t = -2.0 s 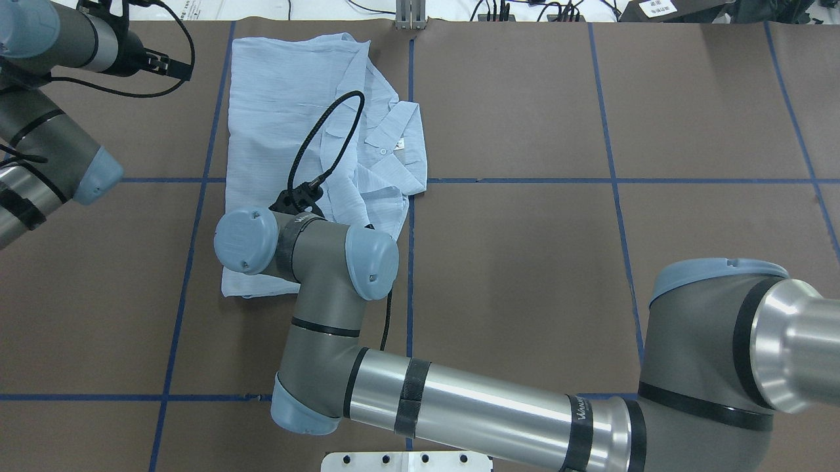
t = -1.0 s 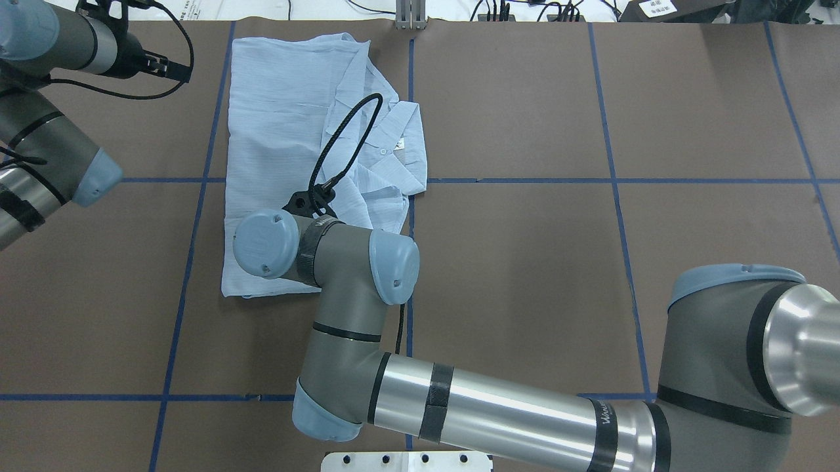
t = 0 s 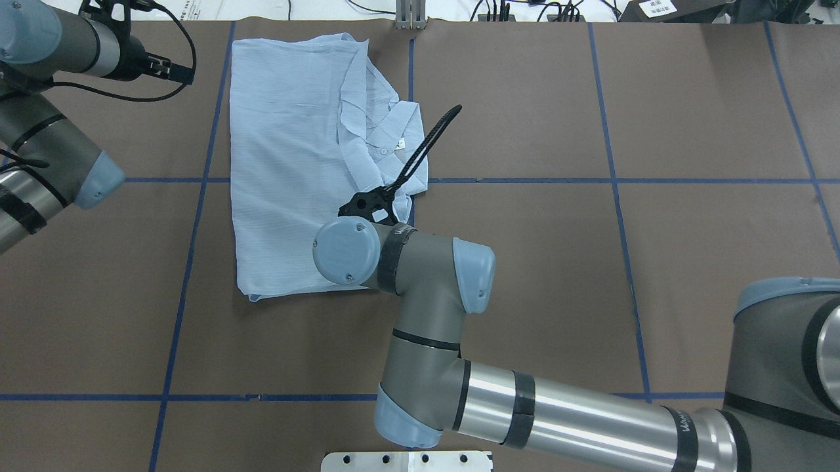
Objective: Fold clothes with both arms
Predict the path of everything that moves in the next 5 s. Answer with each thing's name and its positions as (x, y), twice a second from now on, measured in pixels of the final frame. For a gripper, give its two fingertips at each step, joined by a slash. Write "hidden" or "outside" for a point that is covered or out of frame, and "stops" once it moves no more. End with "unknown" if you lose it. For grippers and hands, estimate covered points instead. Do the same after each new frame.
robot's left gripper: (149, 61)/(193, 77) (151, 63)/(195, 79) (151, 66)/(195, 81) (147, 69)/(191, 84) (144, 72)/(188, 87) (144, 72)/(188, 87) (145, 72)/(189, 88) (149, 76)/(192, 90) (156, 104)/(198, 112) (183, 194)/(225, 194) (218, 254)/(260, 246)
robot's right gripper: (414, 262)/(414, 262) (400, 262)/(431, 254) (380, 218)/(429, 210) (355, 201)/(400, 193) (358, 201)/(401, 191) (366, 197)/(407, 186) (406, 162)/(445, 144) (455, 141)/(500, 122) (443, 143)/(493, 138) (437, 161)/(487, 174) (429, 170)/(477, 188)

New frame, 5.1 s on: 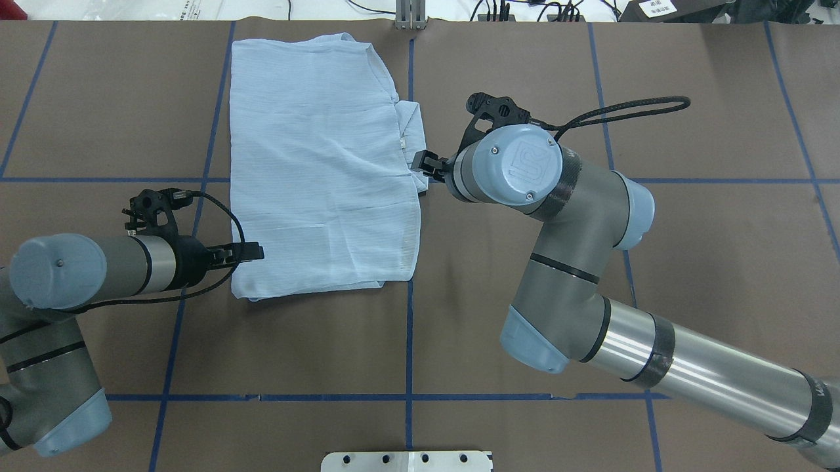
robot's left gripper: (220, 260)/(263, 252) (231, 275)/(265, 269) (243, 280)/(265, 276) (241, 281)/(261, 278) (237, 284)/(259, 280) (240, 286)/(259, 284) (254, 287)/(254, 287) stops
robot's right gripper: (429, 172)/(477, 189) (428, 174)/(476, 191) (426, 175)/(475, 193) (425, 177)/(473, 194) (425, 178)/(473, 195) (423, 182)/(471, 199) (403, 209)/(445, 234) (381, 244)/(406, 269) (366, 263)/(388, 289) (365, 273)/(386, 299) (365, 272)/(385, 296)

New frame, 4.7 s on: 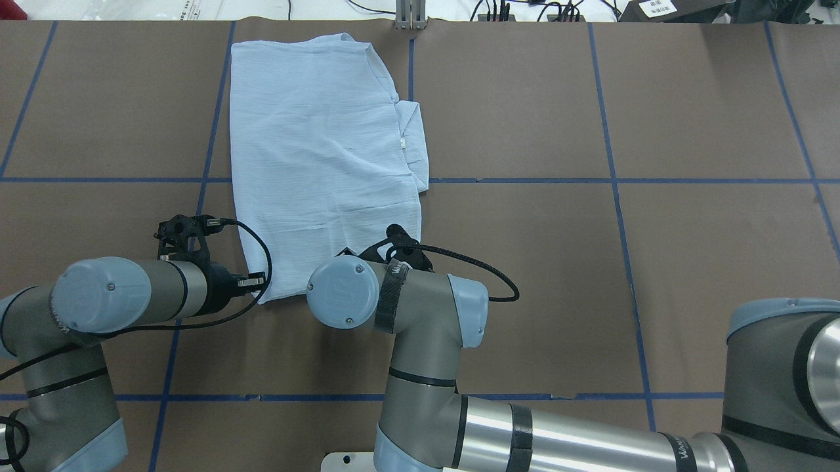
light blue shirt: (324, 169) (324, 169) (324, 169) (324, 169) (324, 169) (328, 180) (343, 218) (364, 280) (364, 282) (359, 263) (354, 247)
robot's left gripper: (260, 284)/(260, 284) (260, 284)/(260, 284) (260, 283)/(260, 283) (260, 283)/(260, 283) (261, 283)/(261, 283) (276, 284)/(276, 284) (317, 314)/(317, 314) (325, 410)/(325, 410) (312, 389)/(313, 389) (295, 310)/(295, 310) (260, 224)/(261, 224)
robot's right gripper: (366, 274)/(387, 300) (364, 272)/(382, 294) (368, 272)/(385, 293) (369, 271)/(386, 291) (376, 276)/(377, 277) (375, 262)/(375, 262) (418, 295)/(418, 295) (444, 346)/(444, 346) (424, 307)/(424, 307) (398, 246)/(399, 246) (370, 186)/(370, 186)

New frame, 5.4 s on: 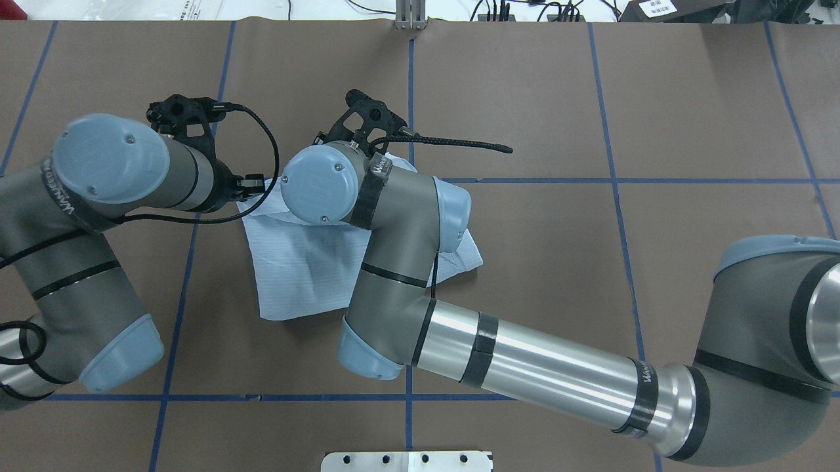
light blue shirt: (353, 237) (348, 227) (340, 214) (336, 208) stops
robot's left gripper: (244, 195)/(245, 195) (245, 179)/(246, 179) (240, 157)/(241, 157) (223, 144)/(249, 146) (171, 131)/(217, 145) (42, 136)/(86, 164) outside outside outside stops
robot's right gripper: (360, 158)/(360, 158) (356, 147)/(356, 147) (356, 140)/(357, 141) (343, 119)/(371, 134) (363, 92)/(410, 111) (515, 68)/(569, 70) (721, 66)/(777, 52) outside outside outside outside

